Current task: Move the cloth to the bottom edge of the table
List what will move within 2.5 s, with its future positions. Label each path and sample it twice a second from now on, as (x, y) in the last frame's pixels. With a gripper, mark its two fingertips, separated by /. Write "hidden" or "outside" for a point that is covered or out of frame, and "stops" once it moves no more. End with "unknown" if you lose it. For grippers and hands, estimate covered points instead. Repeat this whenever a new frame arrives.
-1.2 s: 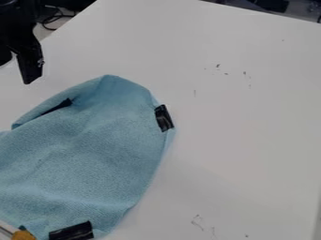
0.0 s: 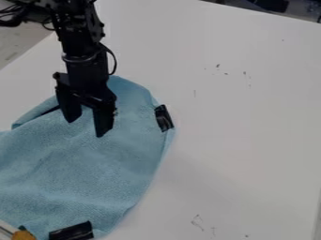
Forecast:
light blue cloth with black tape: (80, 158) (80, 158) (81, 159) (95, 166) (110, 170) (110, 170)
black robot gripper: (71, 121)/(100, 136) (83, 146)/(113, 159) (86, 147)/(115, 160) (121, 154)/(155, 167) (145, 165)/(182, 178) (146, 160)/(183, 174)

